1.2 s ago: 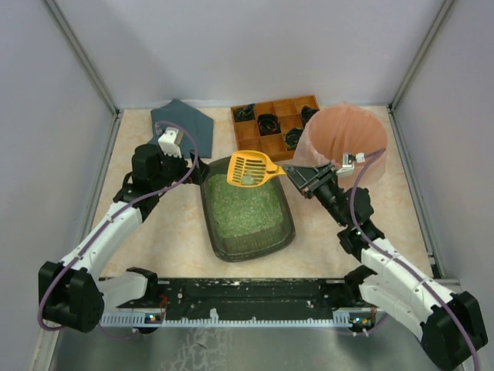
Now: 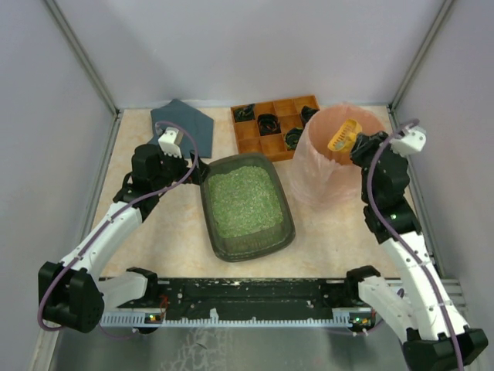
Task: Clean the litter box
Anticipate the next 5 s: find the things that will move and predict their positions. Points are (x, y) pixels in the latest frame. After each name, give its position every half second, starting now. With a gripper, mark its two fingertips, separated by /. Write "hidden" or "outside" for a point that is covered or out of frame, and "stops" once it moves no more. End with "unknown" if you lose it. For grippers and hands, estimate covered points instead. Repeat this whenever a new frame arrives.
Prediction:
yellow slotted litter scoop: (347, 137) (336, 144) (344, 130) (315, 132) (274, 160) (261, 193) (263, 198) (260, 200) (260, 198) (260, 196) (261, 194)
robot's left gripper: (188, 162)/(210, 167) (188, 162)/(210, 167) (188, 162)/(210, 167) (188, 162)/(210, 167) (188, 162)/(210, 167) (188, 162)/(210, 167) (188, 162)/(210, 167) (188, 162)/(210, 167) (188, 159)/(210, 164) (178, 170)/(201, 175) (169, 183)/(192, 185)
robot's right gripper: (362, 134)/(365, 136) (340, 133)/(344, 133) (352, 122)/(357, 122) (347, 118)/(352, 118) (277, 150)/(279, 149) (262, 180)/(264, 178) (257, 187)/(260, 185) (254, 192)/(265, 187) (258, 175)/(280, 164) (298, 181)/(323, 172) (313, 188)/(338, 183)

